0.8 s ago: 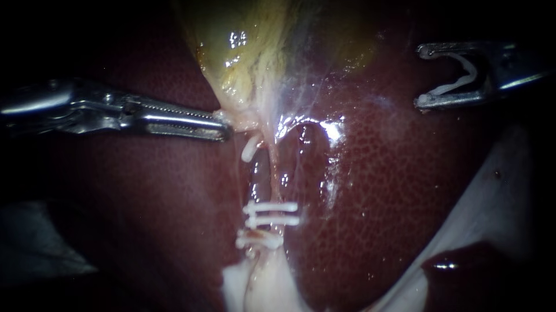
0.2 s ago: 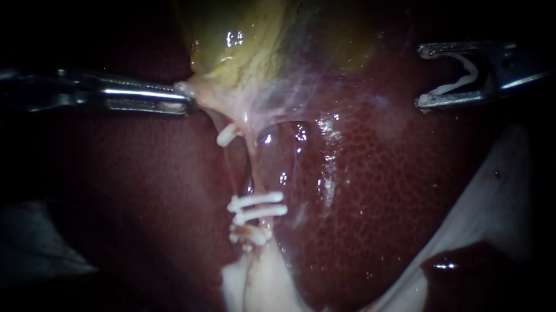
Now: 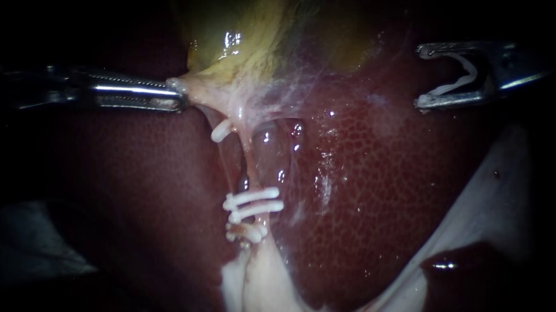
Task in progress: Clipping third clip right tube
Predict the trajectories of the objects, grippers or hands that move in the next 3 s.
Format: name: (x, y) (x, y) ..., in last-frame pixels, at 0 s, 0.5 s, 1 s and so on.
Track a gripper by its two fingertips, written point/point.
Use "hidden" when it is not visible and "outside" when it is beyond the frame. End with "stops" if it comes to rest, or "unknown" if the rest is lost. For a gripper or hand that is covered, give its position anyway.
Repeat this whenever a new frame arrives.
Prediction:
white surgical clip: (453, 74) (394, 115) (331, 148) (280, 162) (262, 162) (255, 157) (248, 160)
right gripper: (418, 50)/(417, 103) (359, 93)/(358, 144) (298, 127)/(297, 174) (249, 144)/(249, 184) (230, 146)/(230, 183) (220, 145)/(220, 176) (215, 158)/(215, 172)

